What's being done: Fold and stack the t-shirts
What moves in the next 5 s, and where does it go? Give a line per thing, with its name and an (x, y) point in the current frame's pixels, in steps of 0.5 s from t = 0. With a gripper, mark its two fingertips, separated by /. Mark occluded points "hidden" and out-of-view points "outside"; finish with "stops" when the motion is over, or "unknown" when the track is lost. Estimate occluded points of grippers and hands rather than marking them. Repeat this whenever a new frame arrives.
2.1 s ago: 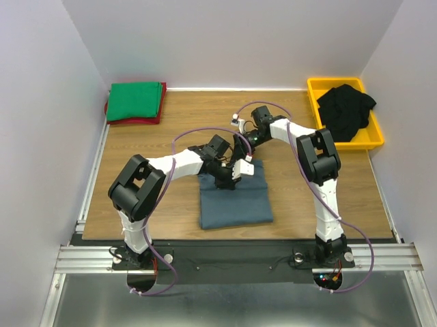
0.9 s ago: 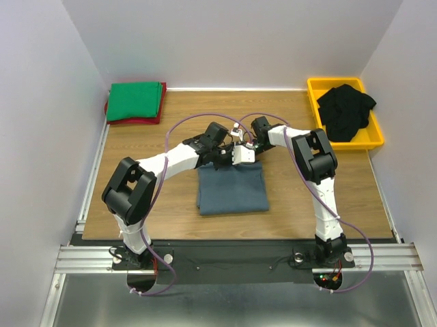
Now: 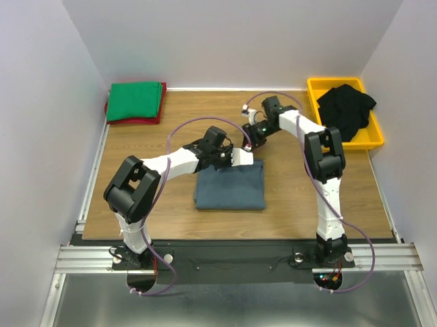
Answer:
folded blue-gray t-shirt: (230, 185) (230, 185) (230, 185) (230, 185) (231, 181) (232, 179) (232, 179) (232, 179) (233, 170) (231, 167) (230, 166)
robot's left gripper: (231, 160)/(231, 160) (231, 161)/(231, 161) (230, 163)/(230, 163) (230, 162)/(230, 162) (232, 159)/(232, 159) (215, 143)/(216, 148) (208, 151)/(209, 156) (208, 157)/(208, 157) (206, 149)/(206, 149) (203, 146)/(204, 149) (209, 128)/(212, 130)
robot's right gripper: (241, 154)/(245, 152) (257, 160)/(262, 158) (256, 165)/(260, 163) (258, 164)/(258, 164) (264, 160)/(264, 160) (263, 162)/(263, 162) (263, 162)/(263, 162) (263, 160)/(263, 160) (262, 149)/(262, 149) (258, 149)/(260, 148) (251, 130)/(252, 130)

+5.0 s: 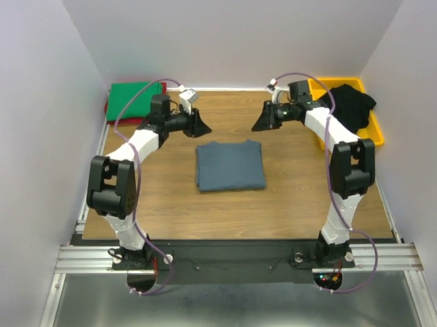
folded blue-gray t-shirt: (230, 166) (229, 164) (227, 156) stops
robot's left gripper: (209, 128)/(212, 130) (220, 146)/(221, 146) (216, 143)/(218, 143) (212, 160)/(214, 159) (220, 163)/(222, 163) (209, 173)/(210, 173) (164, 122)/(182, 134) (134, 131)/(153, 131) (138, 146)/(155, 142) (160, 172)/(172, 164) (179, 166)/(189, 155)
robot's right gripper: (251, 130)/(252, 130) (238, 149)/(239, 149) (239, 141)/(241, 142) (240, 161)/(242, 162) (236, 161)/(238, 162) (244, 175)/(246, 176) (248, 150)/(256, 146) (208, 184)/(213, 172) (205, 180)/(207, 173) (205, 176)/(205, 176) (201, 163)/(201, 163)

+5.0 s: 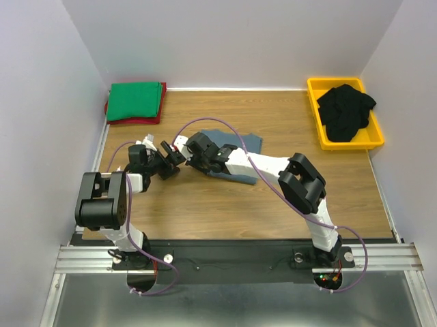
folded blue-gray t-shirt: (229, 156) (227, 155) (226, 155) (224, 148) (206, 117) (190, 106) (180, 99) (173, 93) (166, 84) (159, 82) (145, 87)
robot's left gripper: (178, 167)/(188, 156) (194, 160)/(202, 149) (203, 152)/(209, 144) (204, 137)/(205, 137) (191, 102)/(192, 102) (170, 79)/(171, 79) (166, 78)/(167, 78) (161, 74)/(162, 74) (158, 64)/(159, 64) (149, 63)/(150, 63) (127, 72)/(128, 72)
robot's right gripper: (201, 163)/(201, 163) (198, 160)/(198, 160) (196, 160)/(196, 160) (199, 166)/(208, 154) (242, 142)/(261, 129) (245, 149)/(263, 136) (245, 149)/(263, 136) (245, 150)/(263, 136) (245, 150)/(263, 136) (245, 150)/(263, 137) (244, 153)/(262, 140)

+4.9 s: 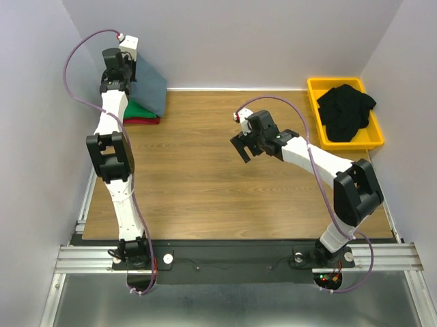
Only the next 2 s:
folded blue-gray t-shirt: (147, 86) (140, 91) (137, 94) stops
robot's left gripper: (129, 68)/(130, 68) (114, 84)/(120, 85) (100, 81)/(109, 83) (98, 76)/(113, 80) (146, 81)/(168, 90)
robot's right gripper: (244, 153)/(262, 139) (243, 152)/(260, 139) (242, 154)/(259, 141) (243, 154)/(261, 141) (272, 135)/(293, 129)

